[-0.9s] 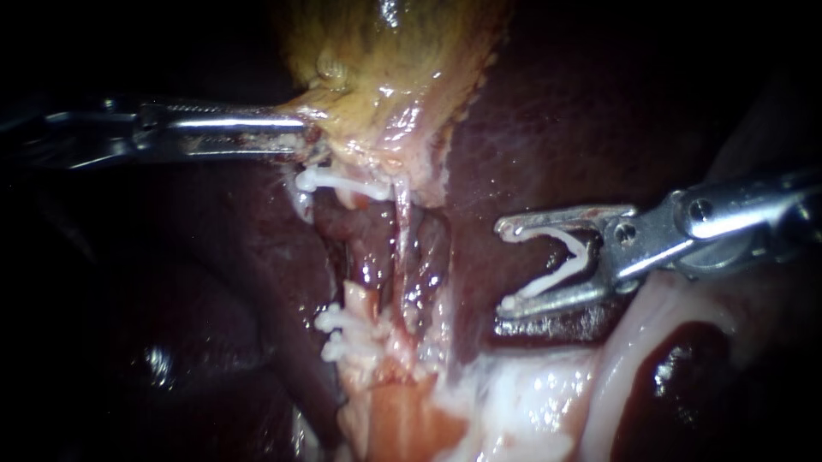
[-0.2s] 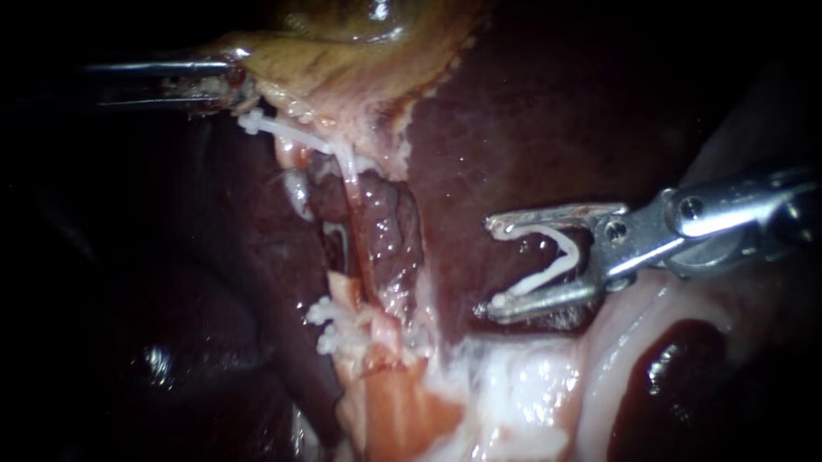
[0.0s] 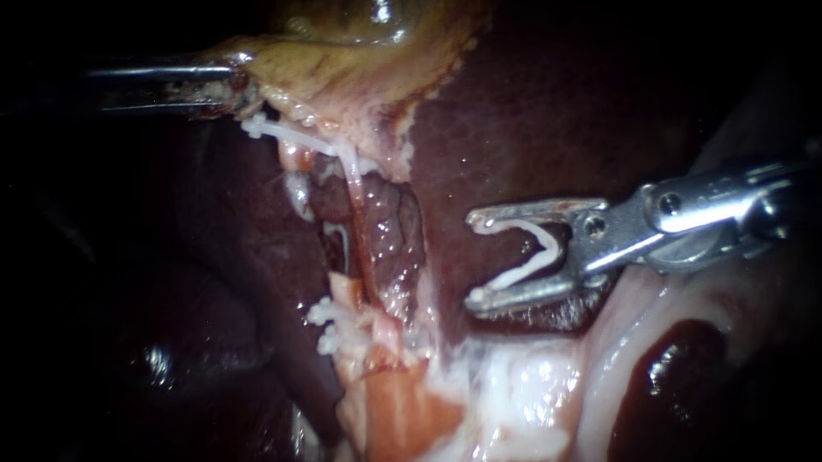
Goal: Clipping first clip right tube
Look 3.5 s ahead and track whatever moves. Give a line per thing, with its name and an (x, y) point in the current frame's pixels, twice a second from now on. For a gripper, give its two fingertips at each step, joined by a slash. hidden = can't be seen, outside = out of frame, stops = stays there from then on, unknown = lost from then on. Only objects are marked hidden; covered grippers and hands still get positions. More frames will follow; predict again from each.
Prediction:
white surgical clip: (521, 255) (419, 280) (381, 365) (378, 384) (381, 376) (383, 366) (380, 361) (381, 358)
thin pink artery tube: (363, 245) (365, 247) (354, 260) (354, 261) (358, 260) (362, 259) (366, 256) (370, 255)
right gripper: (469, 218)/(469, 303) (370, 243)/(370, 325) (322, 334)/(335, 416) (317, 356)/(335, 438) (321, 361)/(336, 423) (326, 367)/(335, 406) (324, 370)/(331, 393) (327, 369)/(332, 386)

